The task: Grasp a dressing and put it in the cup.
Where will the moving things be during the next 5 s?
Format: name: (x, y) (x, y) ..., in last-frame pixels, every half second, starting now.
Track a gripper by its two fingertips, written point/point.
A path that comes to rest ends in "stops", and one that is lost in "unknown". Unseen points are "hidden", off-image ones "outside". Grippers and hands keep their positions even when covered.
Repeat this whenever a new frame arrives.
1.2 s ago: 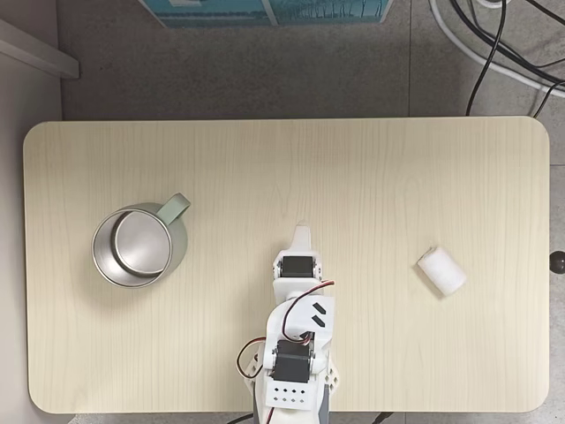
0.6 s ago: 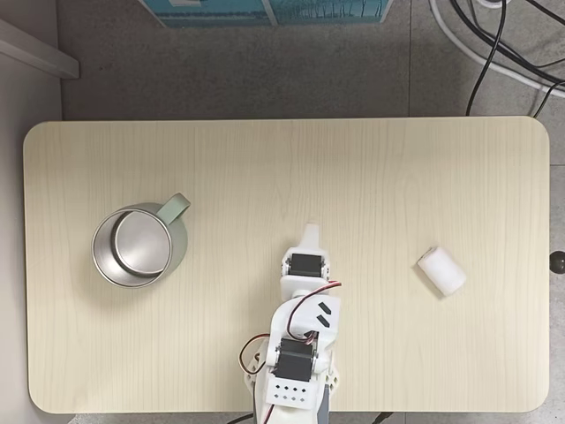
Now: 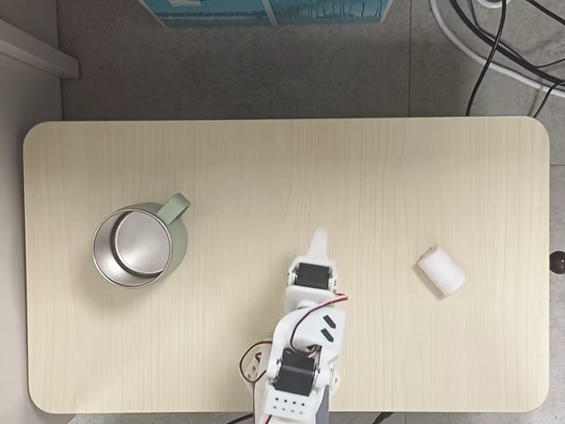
white gauze dressing roll: (441, 271) (442, 271) (443, 271) (444, 267) (444, 260) (424, 249) (322, 223) (205, 231) (135, 250) (129, 258) (138, 262)
white robot gripper: (321, 227)/(320, 231) (373, 242)/(364, 250) (425, 256)/(407, 269) (455, 263)/(434, 278) (455, 257)/(436, 271) (432, 245)/(417, 260) (319, 213)/(316, 233) (195, 224)/(204, 243) (125, 246)/(139, 261) (106, 251)/(132, 268) (83, 246)/(134, 270)

